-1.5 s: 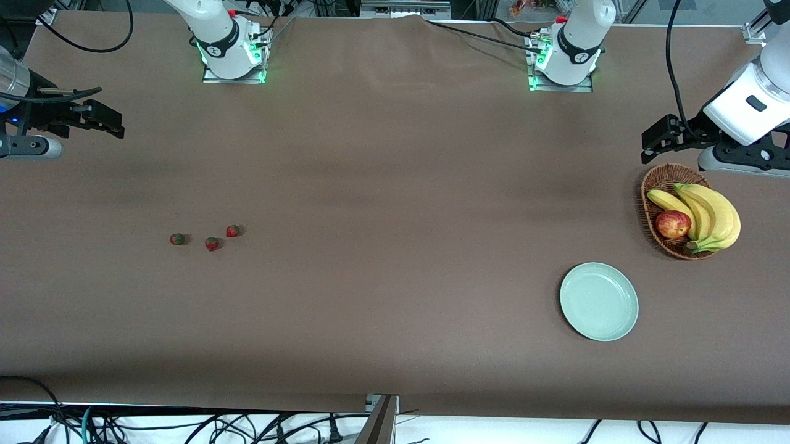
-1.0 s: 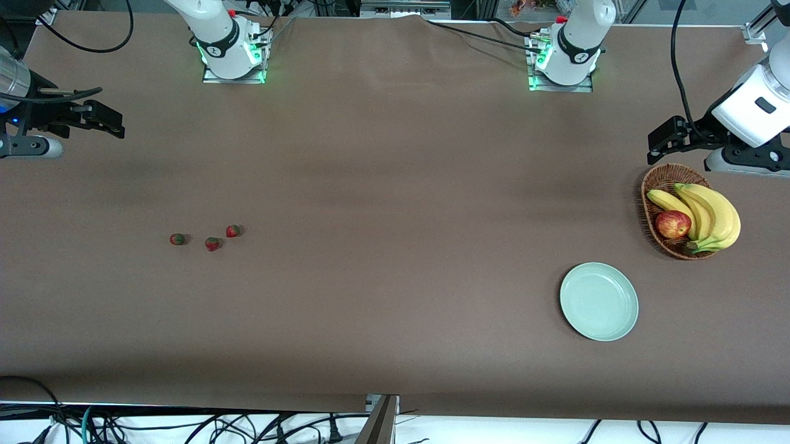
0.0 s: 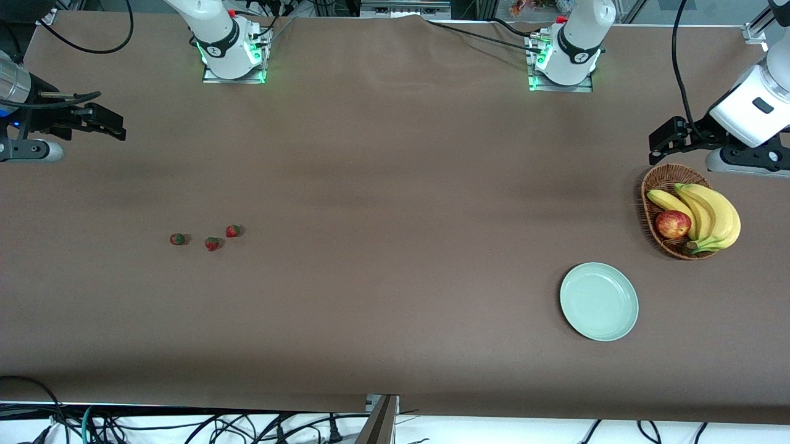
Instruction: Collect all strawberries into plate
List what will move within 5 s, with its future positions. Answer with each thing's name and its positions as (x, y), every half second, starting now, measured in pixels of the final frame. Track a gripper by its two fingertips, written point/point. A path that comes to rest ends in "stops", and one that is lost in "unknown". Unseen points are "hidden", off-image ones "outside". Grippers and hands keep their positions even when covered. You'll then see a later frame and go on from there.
red strawberry: (232, 231) (232, 231) (232, 231) (232, 231) (232, 231) (232, 231) hidden hidden hidden (363, 227) (411, 227)
robot's right gripper: (72, 136)/(122, 136) (81, 146)/(129, 146) (121, 185)/(163, 184) (166, 215)/(202, 215) (191, 222)/(223, 226) (209, 229)/(240, 232) (215, 231)/(244, 234) (226, 232)/(237, 233) (251, 238)/(262, 239) (360, 226)/(371, 230) (419, 225)/(429, 228)

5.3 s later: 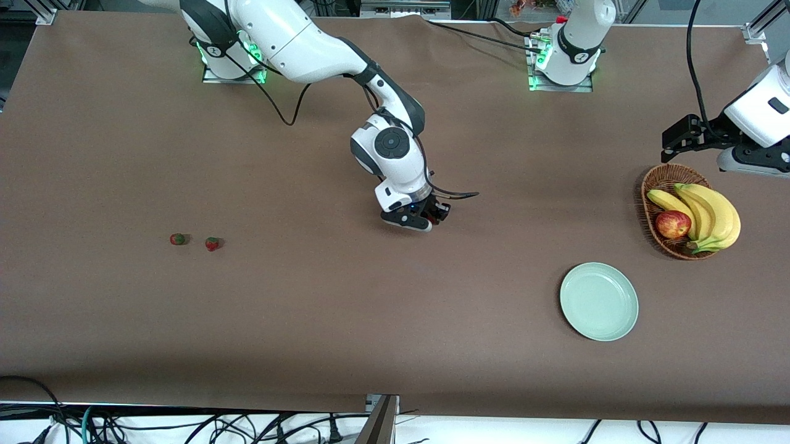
robot's left gripper: (663, 160)/(717, 167) (662, 160)/(716, 168) (616, 176)/(659, 185) (517, 213)/(553, 224) (436, 221)/(470, 221) (415, 220)/(447, 219) (420, 222)/(444, 221) (428, 222)/(442, 222) (494, 240)/(509, 241) (566, 268)/(581, 274) (582, 289)/(594, 301)
robot's right gripper: (426, 219)/(437, 222) (411, 228)/(440, 235) (333, 240)/(370, 244) (236, 248)/(276, 247) (175, 244)/(214, 242) (139, 239)/(175, 239) (150, 239)/(183, 238) (151, 245)/(184, 243) (159, 244)/(184, 243) (163, 243)/(184, 242) (170, 241)/(182, 240)

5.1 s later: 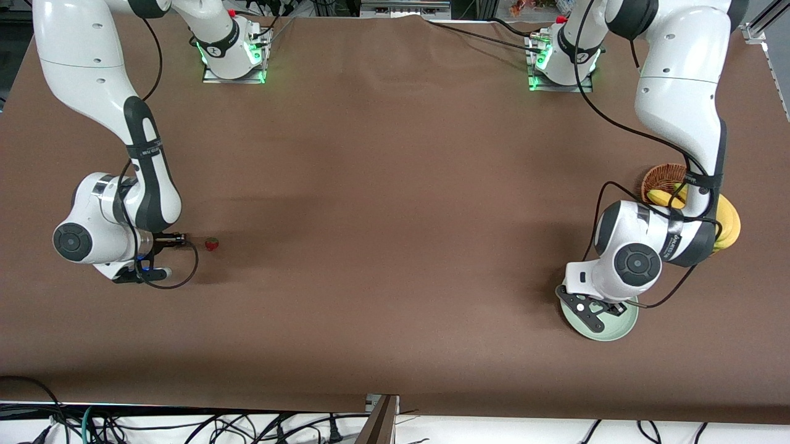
robot's left gripper: (583, 291)/(595, 303) (581, 291)/(603, 313) (582, 290)/(608, 317) (583, 289)/(610, 317) (578, 278)/(606, 304) (507, 260)/(541, 273) (450, 248)/(485, 249) (397, 234)/(428, 228) (400, 234)/(430, 227) (402, 228)/(418, 225) (407, 234)/(418, 232)
robot's right gripper: (170, 241)/(183, 240) (206, 246)/(219, 244) (317, 230)/(330, 233) (394, 226)/(405, 229) (408, 221)/(425, 225) (379, 234)/(412, 239) (275, 249)/(310, 250) (210, 245)/(245, 245) (195, 247)/(228, 245) (196, 247)/(229, 244) (203, 244)/(222, 242)

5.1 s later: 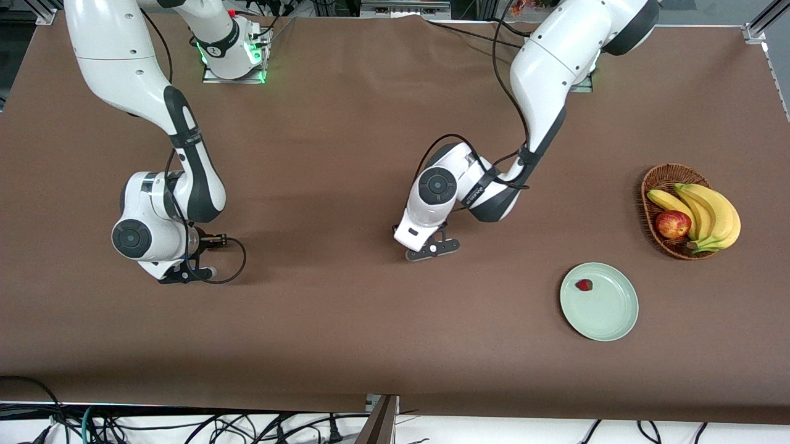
robot's left gripper: (408, 236)/(420, 233) (477, 253)/(491, 253) (551, 268)/(563, 273) (572, 286)/(585, 296) (565, 280)/(593, 302) (528, 262)/(559, 277) (452, 249)/(486, 252) (395, 230)/(428, 231) (396, 226)/(427, 229) (402, 227)/(419, 229) (408, 234)/(419, 236)
robot's right gripper: (204, 244)/(220, 242) (210, 245)/(221, 243) (282, 234)/(293, 235) (369, 220)/(380, 223) (400, 220)/(410, 222) (377, 227)/(405, 231) (275, 242)/(313, 240) (180, 221)/(225, 217) (93, 172)/(142, 172) (51, 128)/(102, 130) (53, 130)/(104, 133)

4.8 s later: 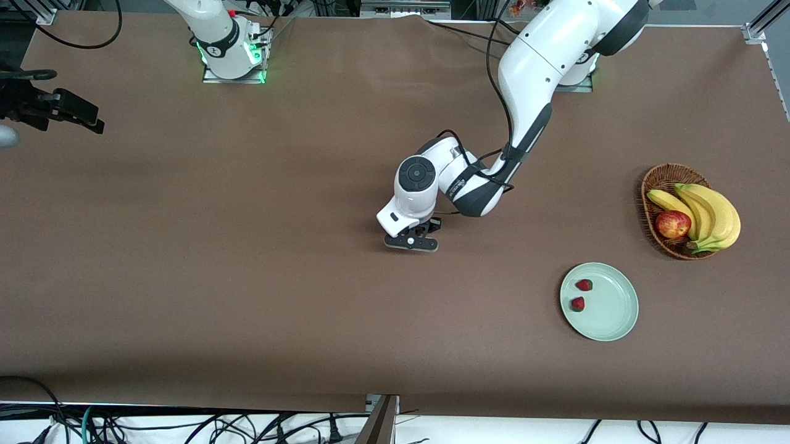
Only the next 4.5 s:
robot's left gripper: (406, 230)/(417, 232) (449, 247)/(461, 249) (552, 270)/(563, 277) (573, 291)/(584, 302) (567, 285)/(593, 313) (555, 245)/(587, 268) (588, 206)/(633, 220) (632, 181)/(684, 184) (640, 165)/(688, 164) (635, 168)/(684, 168)
robot's right gripper: (49, 127)/(100, 130) (59, 136)/(108, 138) (59, 138)/(109, 140) (60, 140)/(109, 142) stops

